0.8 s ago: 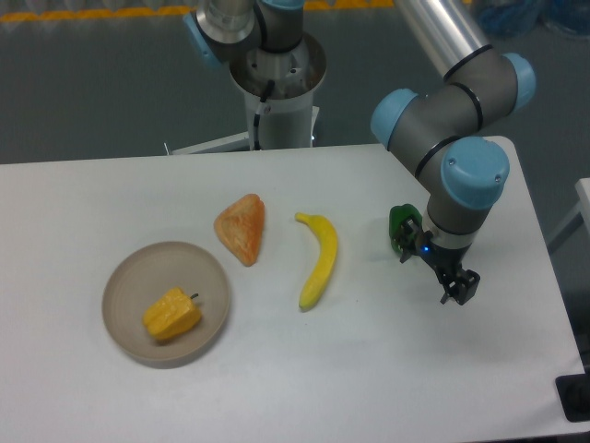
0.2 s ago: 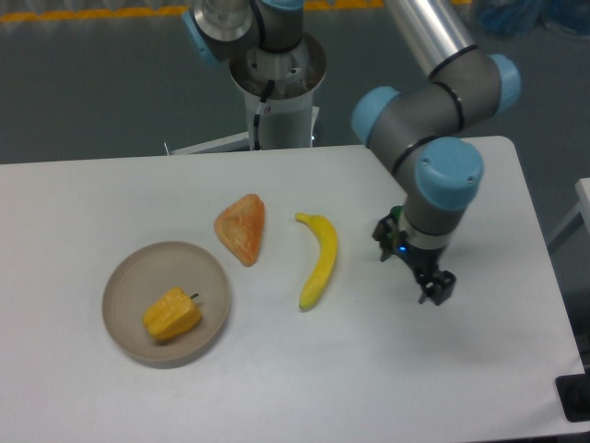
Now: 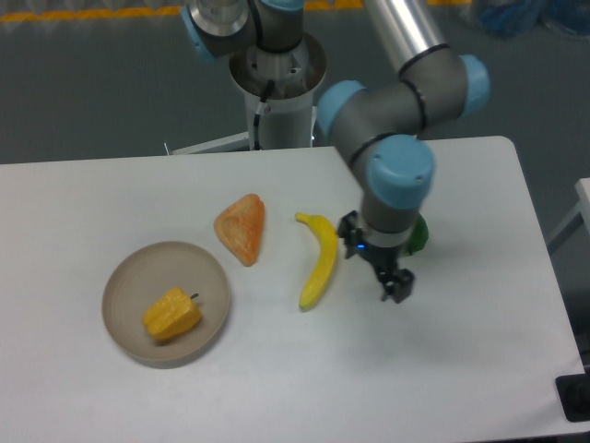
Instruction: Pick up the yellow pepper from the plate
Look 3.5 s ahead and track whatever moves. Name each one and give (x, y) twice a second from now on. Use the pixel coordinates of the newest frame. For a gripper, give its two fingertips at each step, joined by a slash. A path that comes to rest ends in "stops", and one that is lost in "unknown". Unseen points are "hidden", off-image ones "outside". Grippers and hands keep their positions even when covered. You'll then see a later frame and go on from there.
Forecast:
yellow bell pepper: (171, 314) (171, 314) (171, 314) (171, 314) (171, 314) (173, 313) (213, 291) (280, 257)
gripper: (385, 294)/(351, 255) (272, 302)/(237, 267) (184, 323)/(151, 289) (183, 326)/(150, 292) (185, 328)/(153, 295) (172, 316)/(167, 311) (195, 303)/(189, 297) (277, 254)/(271, 248)

